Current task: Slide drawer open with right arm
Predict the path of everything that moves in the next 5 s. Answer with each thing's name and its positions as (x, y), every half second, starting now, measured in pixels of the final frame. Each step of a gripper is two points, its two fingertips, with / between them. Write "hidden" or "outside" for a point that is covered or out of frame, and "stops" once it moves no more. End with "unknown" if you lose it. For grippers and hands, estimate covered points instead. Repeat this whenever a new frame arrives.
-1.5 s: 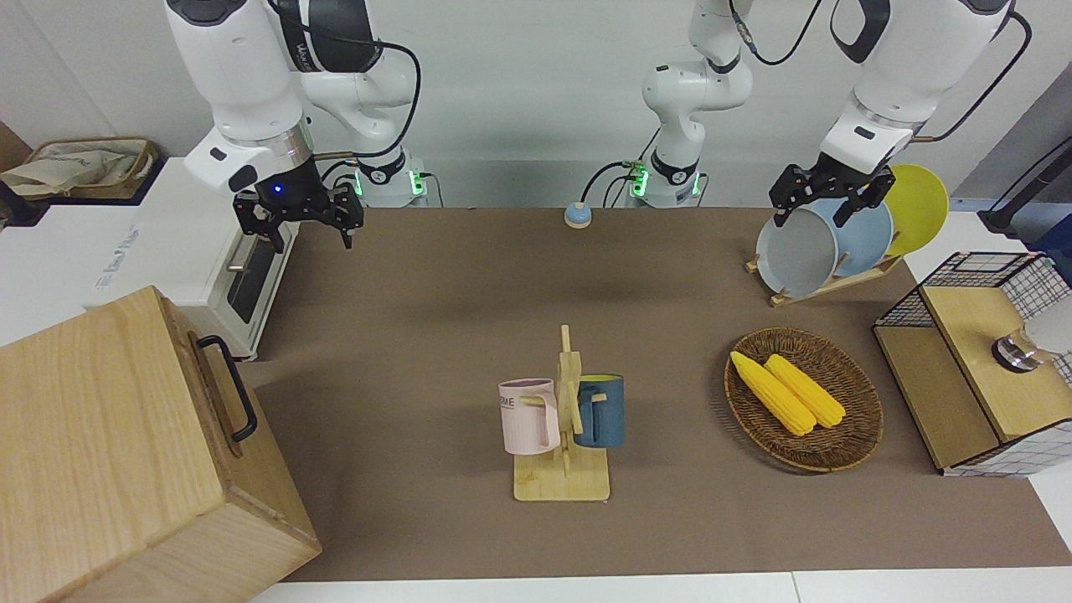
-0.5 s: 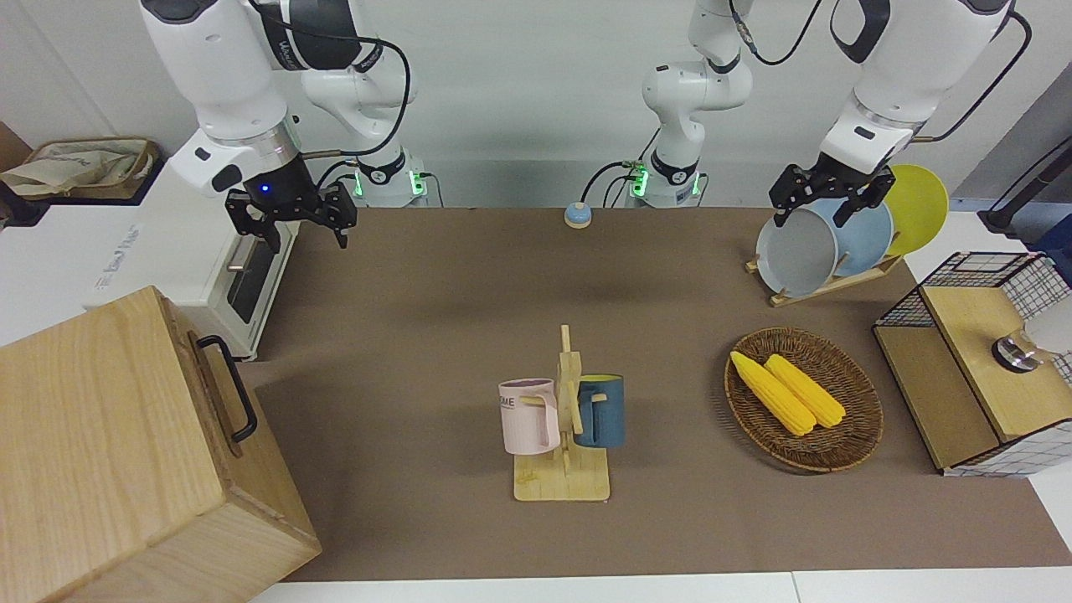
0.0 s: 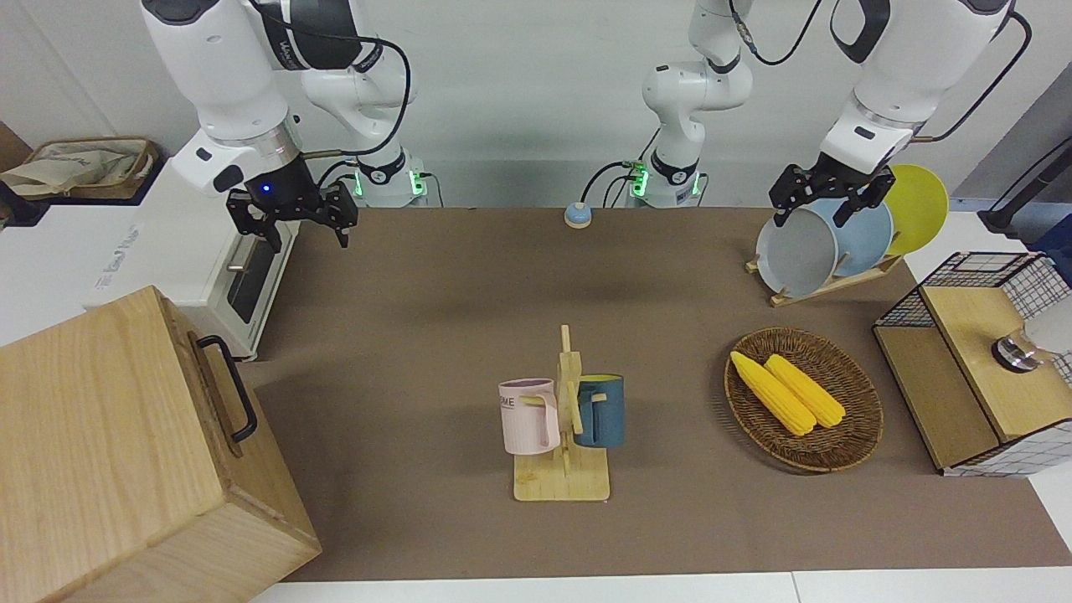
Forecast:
robot's right gripper: (282, 249)/(344, 244) (274, 248)/(337, 245) (292, 241)/(358, 246) (298, 254)/(358, 269) (281, 271)/(332, 292) (280, 310)/(315, 332) (259, 355)/(286, 379) (228, 384)/(256, 406) (213, 392)/(240, 411) (218, 403)/(227, 408) (221, 404)/(227, 408)

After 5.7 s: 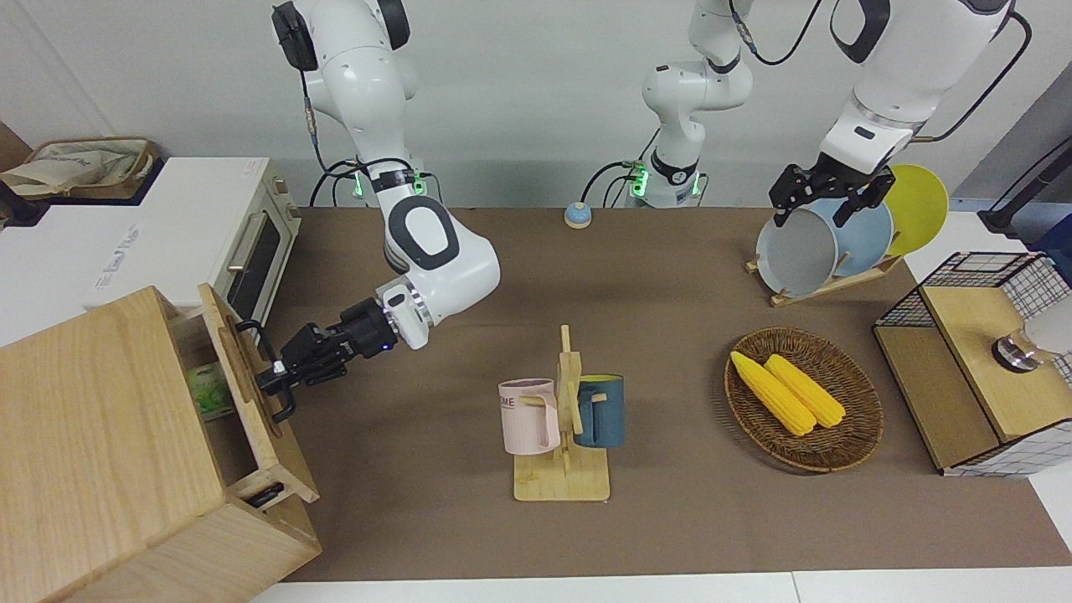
wooden drawer with black handle: (156, 441) (206, 415) (257, 389) (292, 372) (303, 367) stops
small green box: (208, 392) (256, 367) (307, 344) (343, 325) (353, 320) stops
robot's right gripper: (260, 385)/(265, 390) (309, 360)/(314, 365) (361, 334)/(364, 340) (401, 312)/(403, 318) (410, 307)/(411, 313) (414, 297)/(418, 314) (420, 281)/(430, 314) (425, 280)/(441, 315) (462, 265)/(486, 296) (481, 244)/(516, 271) (462, 227)/(509, 249)

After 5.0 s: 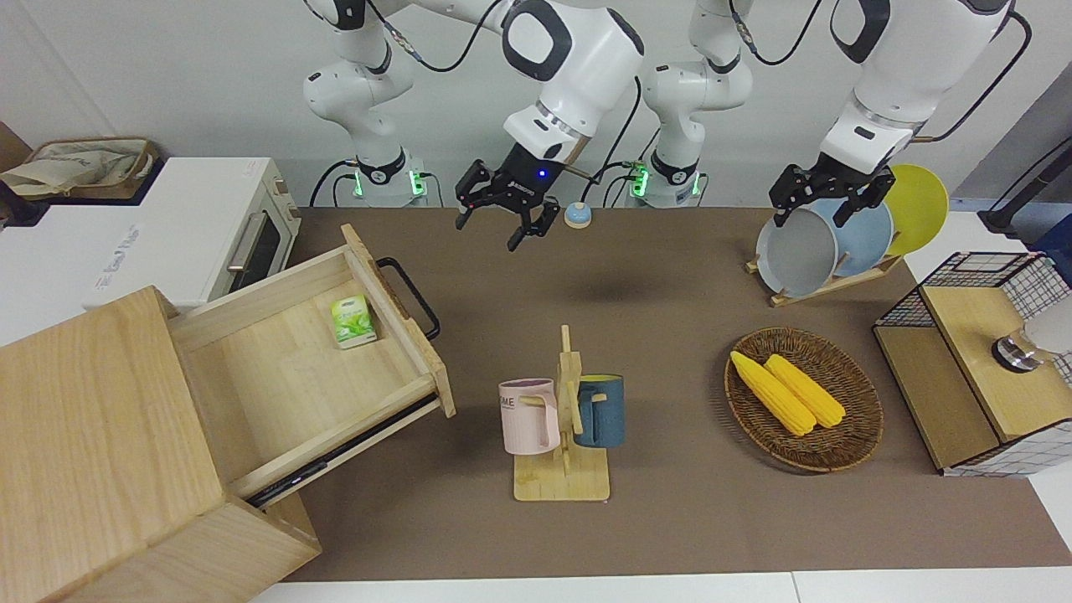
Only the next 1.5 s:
robot's right gripper: (462, 227)/(509, 249) (395, 207)/(456, 216) (295, 210)/(360, 209) (249, 235)/(311, 231)

